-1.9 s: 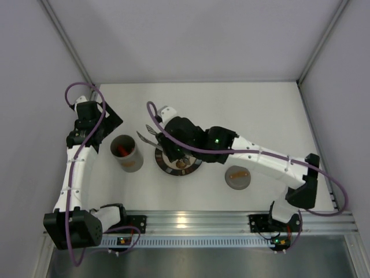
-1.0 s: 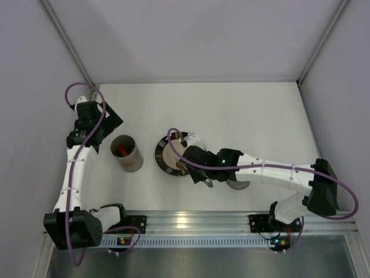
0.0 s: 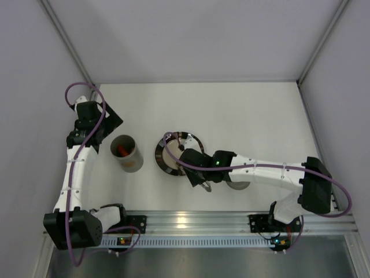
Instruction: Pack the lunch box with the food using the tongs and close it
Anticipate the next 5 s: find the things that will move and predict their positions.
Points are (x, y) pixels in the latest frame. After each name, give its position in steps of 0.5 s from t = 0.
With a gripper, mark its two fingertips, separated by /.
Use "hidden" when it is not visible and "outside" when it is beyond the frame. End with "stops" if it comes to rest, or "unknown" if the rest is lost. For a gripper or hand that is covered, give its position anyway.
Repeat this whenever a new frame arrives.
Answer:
metal tongs: (195, 175) (195, 177) (191, 172) (185, 165) (173, 150) (157, 144) (147, 152) (144, 154) (142, 153) (169, 145) (206, 135)
brown food piece: (182, 164) (182, 164) (179, 161) (172, 153) (159, 136) (138, 131) (128, 141) (124, 147) hidden hidden hidden
robot's right gripper: (192, 179)/(200, 174) (192, 179)/(199, 175) (190, 175)/(195, 172) (186, 170)/(191, 167) (172, 150)/(178, 146) (156, 150)/(162, 145) (147, 155)/(152, 151) (146, 158)/(151, 154) (143, 158)/(150, 151) (156, 156)/(164, 150) (218, 139)/(227, 137)

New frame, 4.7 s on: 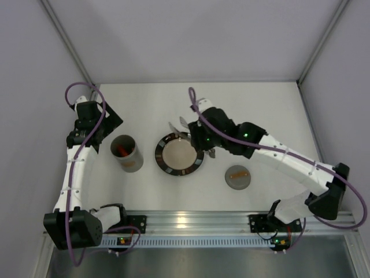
metal tongs: (193, 138) (219, 131) (232, 132) (234, 135) stops
robot's left gripper: (102, 133)/(119, 119) (102, 133)/(119, 119) (103, 133)/(119, 119) (105, 130)/(122, 117) (172, 114)/(193, 118) (218, 154)/(233, 168) (234, 161)/(245, 175) (241, 169)/(248, 178) (240, 168)/(245, 176) (242, 171)/(244, 174) (242, 172)/(242, 172)
robot's right gripper: (192, 143)/(200, 139) (223, 139)/(232, 139) (226, 137)/(238, 138) (224, 129)/(240, 131) (246, 106)/(265, 112) (264, 109)/(281, 118) (263, 115)/(278, 122) (264, 116)/(279, 124) (263, 119)/(278, 126) stops

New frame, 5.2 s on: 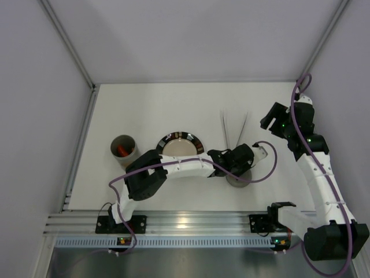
round grey lid with tan strap: (239, 175) (218, 163) (197, 150) (160, 136) (140, 139) (124, 142) stops
robot's left gripper: (242, 170)/(242, 170) (236, 159)/(236, 159) (196, 136)/(197, 136) (153, 127)/(153, 127) (133, 130)/(133, 130) (117, 136)/(118, 136) (119, 139)/(120, 139) (118, 140)/(119, 140) (119, 140)/(121, 139) (119, 138)/(121, 138) (116, 138)/(123, 137)
robot's right gripper: (263, 121)/(277, 127) (262, 121)/(277, 127) (258, 121)/(272, 127) (254, 123)/(267, 129) (248, 125)/(261, 130) (240, 127)/(253, 131) stops

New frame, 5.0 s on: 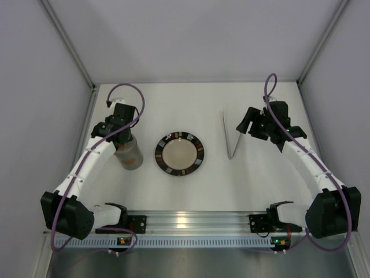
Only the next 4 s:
robot's left gripper: (116, 138)/(123, 137) (115, 140)/(127, 137) (117, 141)/(129, 137) (119, 141)/(132, 136) (117, 143)/(131, 137) (112, 146)/(132, 138) (110, 145)/(131, 137) (118, 121)/(140, 115) (154, 109)/(171, 106)
robot's right gripper: (237, 128)/(250, 132) (237, 128)/(250, 132) (234, 130)/(247, 134) (232, 131)/(245, 135) (231, 132)/(244, 135) (230, 133)/(243, 136) (230, 133)/(243, 136) (230, 130)/(243, 133) (230, 120)/(247, 124)

